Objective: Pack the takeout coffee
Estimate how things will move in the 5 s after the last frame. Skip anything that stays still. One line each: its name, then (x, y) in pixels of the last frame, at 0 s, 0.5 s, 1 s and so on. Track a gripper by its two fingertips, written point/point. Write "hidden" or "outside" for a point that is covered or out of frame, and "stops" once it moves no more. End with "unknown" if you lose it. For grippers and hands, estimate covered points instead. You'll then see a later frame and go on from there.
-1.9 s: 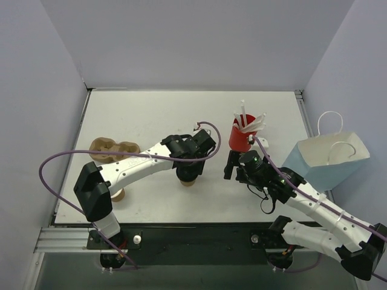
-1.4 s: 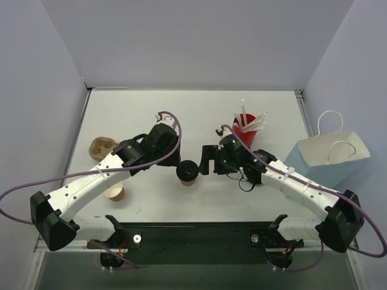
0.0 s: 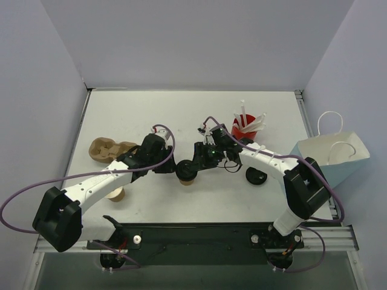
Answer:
robot's left gripper: (170, 168)/(177, 168) (170, 168)/(177, 167) (169, 157)/(179, 156) (172, 167)/(182, 167) (176, 164)/(185, 165) (177, 164)/(186, 164) (177, 163)/(186, 163) (177, 163)/(186, 163) (178, 162)/(187, 162) (173, 146)/(186, 146) (142, 158)/(162, 161)
robot's right gripper: (190, 170)/(195, 170) (190, 170)/(194, 170) (191, 169)/(195, 170) (189, 169)/(194, 170) (192, 168)/(200, 170) (205, 161)/(209, 162) (201, 162)/(204, 163) (201, 164)/(202, 164) (202, 164)/(203, 165) (204, 158)/(214, 160) (183, 164)/(202, 157)

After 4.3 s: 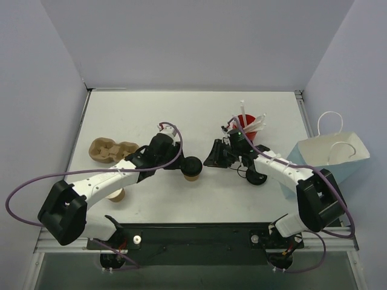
brown coffee cup with black lid: (191, 169) (191, 169) (193, 166) (197, 161) (212, 141) stops
light blue paper bag: (325, 163) (325, 163) (325, 163) (325, 163) (325, 163) (325, 163) (323, 163) (323, 163) (323, 163) (322, 164) (314, 146)
robot's left gripper: (177, 162)/(186, 162) (157, 145)/(175, 147) (139, 166)/(158, 170) (137, 166)/(157, 170) (137, 168)/(157, 172) stops
robot's right gripper: (204, 164)/(207, 164) (192, 161)/(210, 158) (184, 171)/(202, 164) (190, 165)/(206, 160) (207, 142)/(222, 141) (204, 138)/(222, 137) (208, 121)/(228, 120) (270, 104)/(293, 112) (310, 126)/(329, 140) (306, 136)/(318, 146) (316, 138)/(316, 138)

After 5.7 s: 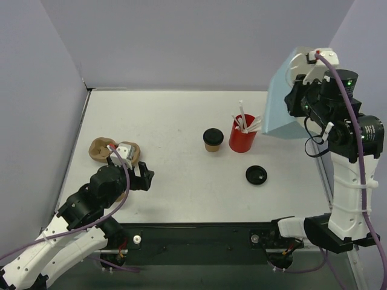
light blue paper bag: (296, 97) (213, 129) (196, 159) (189, 171) stops
robot's left gripper: (134, 167)/(154, 172) (115, 156)/(137, 159) (101, 162)/(126, 161) (106, 164)/(131, 163) (109, 153)/(133, 152) (105, 145)/(121, 137) (100, 147)/(109, 138) (107, 156)/(114, 146) (108, 157)/(115, 147) (111, 147)/(123, 140) (111, 143)/(124, 144)
robot's right gripper: (288, 98)/(288, 98) (223, 140)/(224, 139) (194, 170)/(194, 170) (196, 181)/(197, 171) (197, 183)/(202, 160) (215, 183)/(230, 161) (216, 186)/(232, 166) (210, 189)/(224, 169) (208, 190)/(222, 170) (209, 190)/(222, 170) (220, 192)/(233, 172)

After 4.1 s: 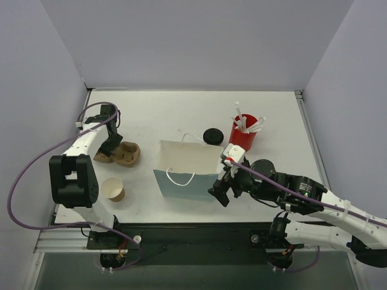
brown pulp cup carrier: (116, 152) (117, 153) (117, 153) (116, 152) (117, 149) (118, 147) (117, 146) (120, 131) (143, 125) (163, 135) (170, 139)
robot's left gripper: (108, 156)/(116, 147) (111, 143)/(124, 138) (110, 147)/(124, 149) (108, 150)/(121, 152) (109, 149)/(120, 149) (110, 145)/(121, 145) (109, 146)/(120, 145) (111, 131)/(122, 130) (138, 120)/(149, 120) (155, 134)/(162, 134) (162, 138)/(169, 136)
robot's right gripper: (208, 190)/(222, 170) (210, 191)/(224, 171) (221, 192)/(235, 171) (223, 192)/(236, 171) (222, 191)/(236, 171) (221, 192)/(234, 171) (221, 191)/(235, 170) (223, 186)/(239, 168) (232, 180)/(251, 167) (232, 169)/(253, 156) (214, 145)/(233, 129)

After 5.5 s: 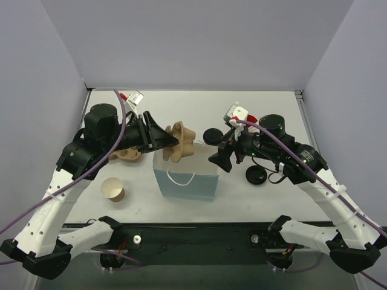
light blue paper bag: (189, 170) (188, 170) (187, 170) (186, 169) (184, 169) (181, 170) stops
brown pulp cup carrier: (179, 142) (181, 149) (183, 153) (181, 155) (179, 156) (178, 156) (176, 156) (179, 154) (181, 150) (181, 155) (181, 156)
robot's left gripper: (172, 143)/(177, 140) (174, 150)/(181, 147) (175, 153)/(184, 152) (175, 156)/(185, 155) (172, 156)/(183, 155) (171, 156)/(182, 156) (168, 155)/(180, 155) (172, 153)/(184, 154) (173, 146)/(185, 147) (174, 151)/(186, 152) (173, 152)/(185, 154)
robot's right gripper: (209, 157)/(220, 139) (204, 147)/(210, 137) (209, 141)/(210, 138) (210, 150)/(216, 139) (201, 148)/(206, 137) (196, 146)/(199, 138) (199, 144)/(199, 143) (201, 145)/(202, 145) (207, 147)/(208, 145) (208, 149)/(211, 146) (209, 150)/(212, 147)

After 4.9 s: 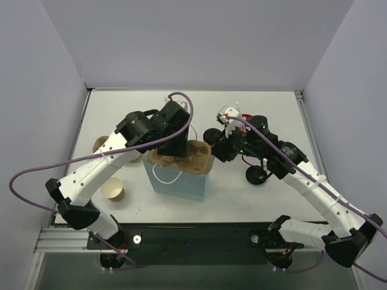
light blue paper bag: (178, 169) (178, 169) (178, 169) (177, 169) (177, 169) (177, 169) (177, 169) (178, 168) (168, 157) (170, 153) (178, 151)
brown pulp cup carrier: (181, 156) (181, 155) (180, 157) (180, 157) (179, 158) (178, 160) (178, 160) (178, 164) (165, 152) (169, 151) (180, 153)
robot's left gripper: (173, 153)/(185, 154) (172, 151)/(184, 152) (171, 156)/(183, 157) (172, 155)/(184, 156) (170, 159)/(181, 160) (169, 160)/(180, 161) (167, 160)/(184, 161) (171, 148)/(188, 149) (150, 130)/(168, 131) (155, 129)/(171, 130) (163, 133)/(179, 135)
robot's right gripper: (209, 150)/(212, 147) (213, 152)/(217, 147) (215, 154)/(219, 149) (215, 154)/(220, 149) (217, 155)/(221, 150) (218, 155)/(224, 149) (218, 156)/(225, 149) (215, 144)/(223, 143) (201, 156)/(212, 157) (206, 150)/(219, 151) (199, 144)/(213, 144)

